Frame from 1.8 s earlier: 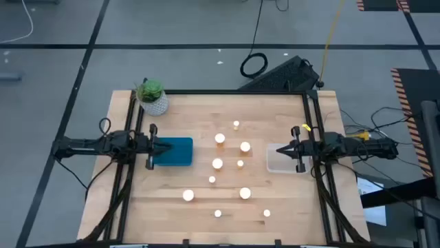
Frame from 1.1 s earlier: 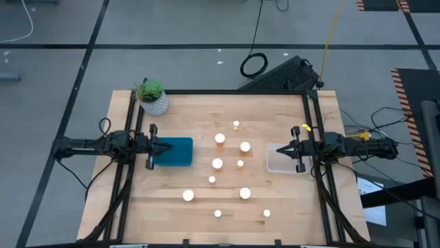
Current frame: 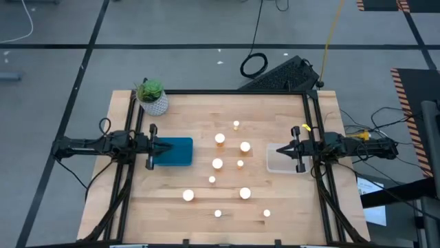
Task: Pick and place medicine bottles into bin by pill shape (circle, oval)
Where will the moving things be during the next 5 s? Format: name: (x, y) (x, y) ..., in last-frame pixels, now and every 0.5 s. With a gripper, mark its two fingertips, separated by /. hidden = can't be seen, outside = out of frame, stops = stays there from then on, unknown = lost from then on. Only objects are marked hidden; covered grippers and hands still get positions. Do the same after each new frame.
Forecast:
robot's right gripper: (276, 152)/(276, 152) (276, 152)/(276, 152) (276, 152)/(276, 152) (276, 152)/(276, 152) (276, 150)/(276, 150) (275, 142)/(275, 142) (262, 132)/(262, 132) (250, 135)/(251, 132) (246, 144)/(248, 135) (243, 147)/(245, 136) (242, 152)/(243, 139)

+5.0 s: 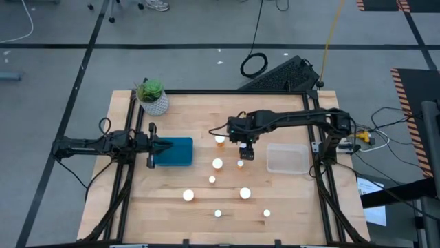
large amber bottle with white cap: (245, 148) (245, 148) (245, 148) (246, 148) (249, 145) hidden hidden hidden hidden (274, 150) (272, 150)
robot's right gripper: (242, 152)/(243, 139) (244, 152)/(245, 140) (243, 152)/(244, 141) (244, 152)/(245, 144) (252, 149)/(255, 140) (272, 146)/(276, 137) (287, 148)/(293, 139) (297, 156)/(302, 149) (286, 152)/(291, 145) (271, 154)/(275, 146) (263, 153)/(267, 146)

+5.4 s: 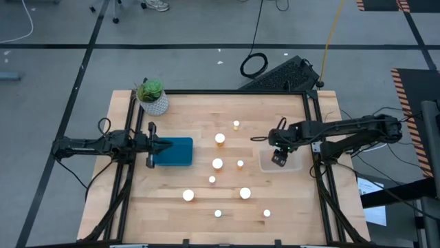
large amber bottle with white cap: (278, 149) hidden hidden (287, 151) stops
robot's left gripper: (173, 143)/(173, 145) (173, 143)/(173, 145) (173, 143)/(173, 145) (173, 143)/(173, 145) (173, 143)/(173, 145) (176, 147)/(176, 149) (179, 152)/(179, 153) stops
robot's right gripper: (277, 154)/(281, 147) (284, 152)/(289, 145) (285, 154)/(291, 145) (288, 155)/(294, 146) (260, 155)/(264, 144) (223, 164)/(225, 151) (214, 168)/(215, 156) (215, 168)/(216, 153) (216, 168)/(217, 155) (216, 169)/(217, 156) (217, 169)/(218, 160)

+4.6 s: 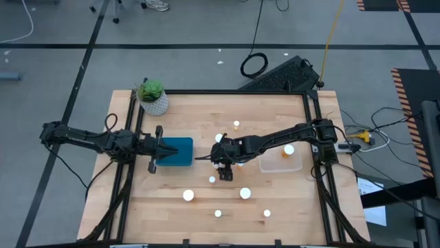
large amber bottle with white cap: (217, 165) (224, 165) (237, 164) (265, 161) hidden hidden (276, 153) (276, 152) (276, 152) hidden hidden
robot's left gripper: (179, 151)/(179, 153) (179, 151)/(179, 153) (179, 151)/(179, 153) (179, 151)/(178, 153) (179, 150)/(178, 152) (179, 150)/(178, 152) (179, 150)/(178, 152) (179, 150)/(178, 152) (179, 151)/(178, 152) (183, 152)/(183, 153) (191, 153)/(191, 155)
robot's right gripper: (217, 169)/(218, 157) (219, 169)/(219, 160) (235, 169)/(236, 159) (267, 158)/(270, 148) (276, 157)/(280, 148) (275, 153)/(279, 145) (273, 155)/(277, 147) (275, 155)/(280, 146) (272, 154)/(278, 144) (246, 161)/(250, 148) (229, 156)/(234, 144)

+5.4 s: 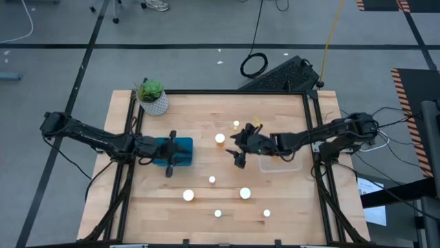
robot's right gripper: (226, 149)/(230, 137) (219, 141)/(222, 126) (216, 140)/(219, 126) (216, 142)/(218, 129) (217, 145)/(219, 131) (217, 145)/(219, 132) (218, 144)/(220, 134) (219, 143)/(220, 135) (222, 145)/(223, 136) (240, 151)/(242, 141) (259, 159)/(263, 148)

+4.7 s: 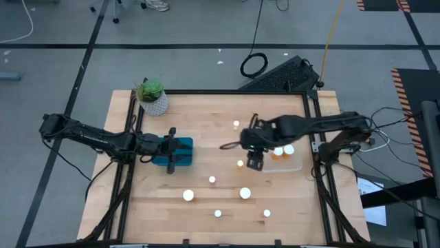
robot's right gripper: (249, 154)/(251, 144) (262, 160)/(266, 150) (267, 157)/(271, 148) (263, 158)/(267, 149) (262, 159)/(266, 149) (263, 156)/(268, 146) (254, 173)/(257, 161) (250, 195)/(252, 182) (243, 203)/(244, 188) stops

